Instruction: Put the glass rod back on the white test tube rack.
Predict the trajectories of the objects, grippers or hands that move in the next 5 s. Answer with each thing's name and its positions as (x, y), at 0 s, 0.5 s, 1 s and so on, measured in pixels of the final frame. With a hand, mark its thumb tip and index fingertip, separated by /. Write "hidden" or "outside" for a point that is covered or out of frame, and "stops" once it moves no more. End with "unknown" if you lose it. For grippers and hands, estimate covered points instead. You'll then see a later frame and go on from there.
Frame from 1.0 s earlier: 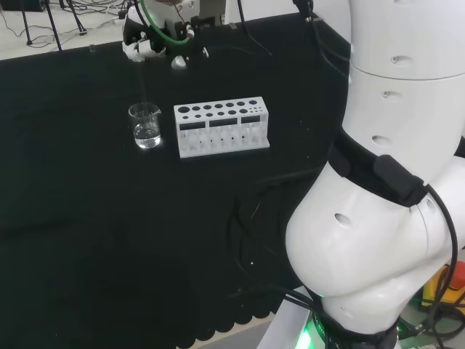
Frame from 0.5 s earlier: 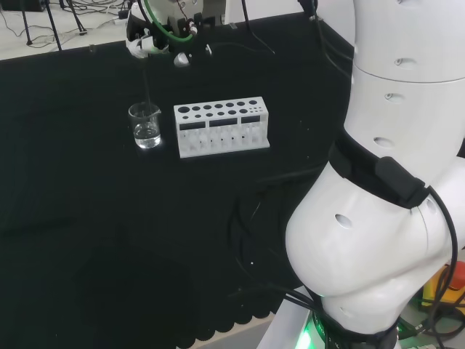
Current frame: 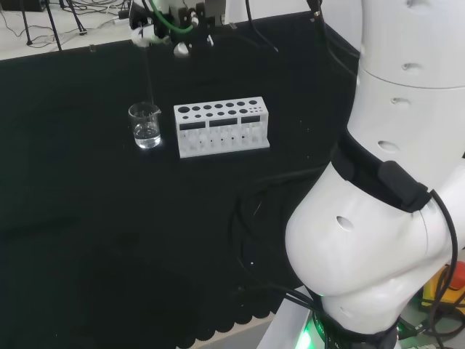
clear glass rod: (148, 70) (152, 44) (187, 41) (223, 38) (228, 45) (229, 53) (228, 60) (228, 66) (229, 77) (231, 86) (232, 89)
five-fingered robot hand: (147, 35)/(142, 41) (151, 6)/(145, 9) (189, 4)/(182, 7) (226, 1)/(219, 5) (230, 9)/(225, 15) (230, 18)/(225, 23) (230, 24)/(224, 30) (231, 31)/(225, 37) (231, 43)/(226, 49) (234, 51)/(229, 57) (237, 53)/(232, 59)

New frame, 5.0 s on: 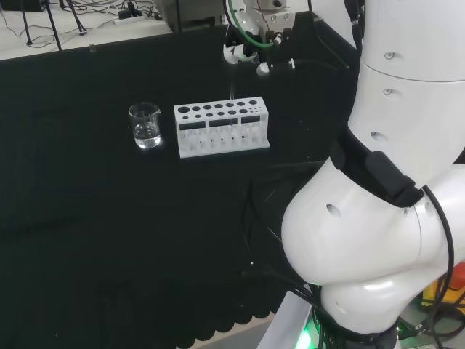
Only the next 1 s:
five-fingered robot hand: (237, 53)/(232, 59) (238, 55)/(232, 60) (237, 60)/(234, 42)

